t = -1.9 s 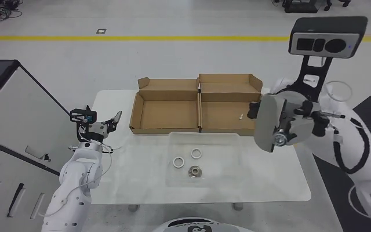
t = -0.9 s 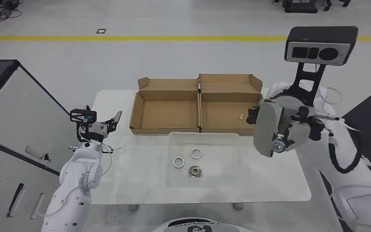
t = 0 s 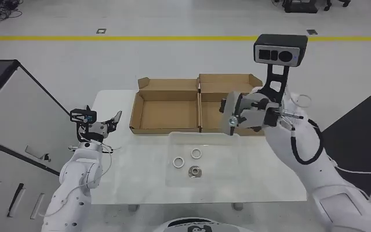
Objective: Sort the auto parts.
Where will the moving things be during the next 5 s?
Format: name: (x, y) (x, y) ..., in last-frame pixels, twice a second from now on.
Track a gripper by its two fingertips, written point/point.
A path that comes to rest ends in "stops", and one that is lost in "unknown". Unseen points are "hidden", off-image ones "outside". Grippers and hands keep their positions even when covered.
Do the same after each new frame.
small silver bolt: (234, 121) (231, 126) (256, 136) (256, 137) (256, 137) (260, 88) (243, 68) (226, 73) (229, 82) (227, 86) (229, 101)
robot's right gripper: (225, 119)/(224, 118) (222, 124)/(221, 123) (243, 133)/(242, 133) (243, 135)/(242, 135) (243, 134)/(242, 134) (253, 88)/(252, 88) (239, 69)/(239, 69) (226, 74)/(226, 74) (230, 81)/(230, 81) (229, 84)/(229, 84) (232, 101)/(232, 101)

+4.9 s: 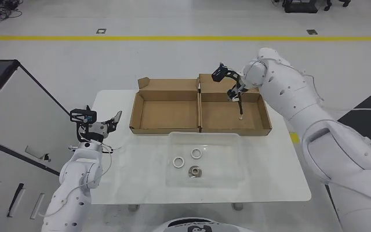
small silver bolt: (230, 99) (229, 108) (228, 116) (228, 118) stops
robot's left gripper: (85, 108)/(123, 113) (85, 108)/(123, 113) (85, 108)/(123, 113) (85, 108)/(123, 113) (85, 108)/(123, 113) (85, 108)/(123, 113) (85, 108)/(123, 113) (85, 108)/(123, 113) (85, 108)/(123, 113) (85, 108)/(123, 113) (89, 100)/(127, 110)
robot's right gripper: (231, 98)/(231, 98) (232, 110)/(232, 110) (231, 115)/(231, 115) (231, 118)/(231, 118) (226, 120)/(233, 114) (217, 110)/(235, 94) (214, 99)/(232, 85) (227, 108)/(239, 96) (267, 116)/(260, 107) (309, 107)/(280, 106) (308, 107)/(280, 106)

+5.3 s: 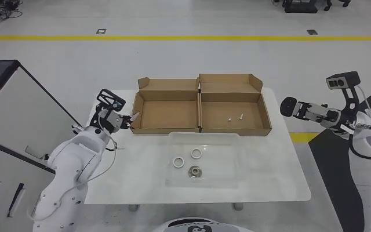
robot's left gripper: (106, 93)/(141, 115) (139, 95)/(163, 127) (164, 85)/(178, 124) (173, 94)/(184, 130) (188, 115)/(192, 153) (194, 127)/(196, 164) (196, 137)/(195, 173) (194, 140)/(197, 175) (197, 143)/(200, 177) (195, 155)/(196, 177) (194, 160)/(194, 178)

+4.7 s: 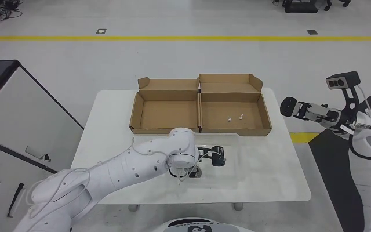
robot's left gripper: (194, 158)/(194, 178) (195, 159)/(195, 179) (194, 161)/(194, 178) (195, 160)/(195, 177) (195, 158)/(196, 173) (194, 159)/(194, 174) (194, 156)/(195, 168) (194, 159)/(194, 175) stops

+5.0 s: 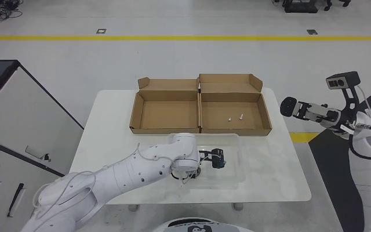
round metal flange: (194, 171) (195, 171) (199, 169) (202, 166) (202, 159) (196, 150) (178, 142) (157, 139) (149, 137) (150, 142) (101, 131)
robot's left gripper: (194, 162)/(194, 176) (194, 165)/(194, 173) (198, 164)/(198, 171) (203, 161)/(203, 169) (204, 156)/(204, 164) (197, 143)/(198, 153) (177, 135)/(177, 146) (155, 130)/(155, 141) (147, 129)/(147, 140) (149, 132)/(147, 144) (108, 119)/(98, 132)

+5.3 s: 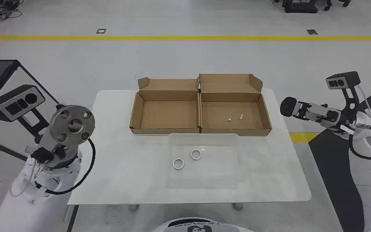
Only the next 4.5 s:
round metal flange: (72, 125) (94, 122) (87, 113) (59, 106) (62, 108) (63, 108) (65, 108) (75, 108) (125, 105) (165, 89)
robot's left gripper: (77, 113)/(61, 126) (92, 112)/(81, 124) (95, 105)/(86, 116) (44, 94)/(25, 104) (78, 99)/(69, 108) (77, 100)/(66, 109) (68, 99)/(54, 108) (74, 97)/(60, 106) (121, 97)/(116, 103) (162, 77)/(165, 82)

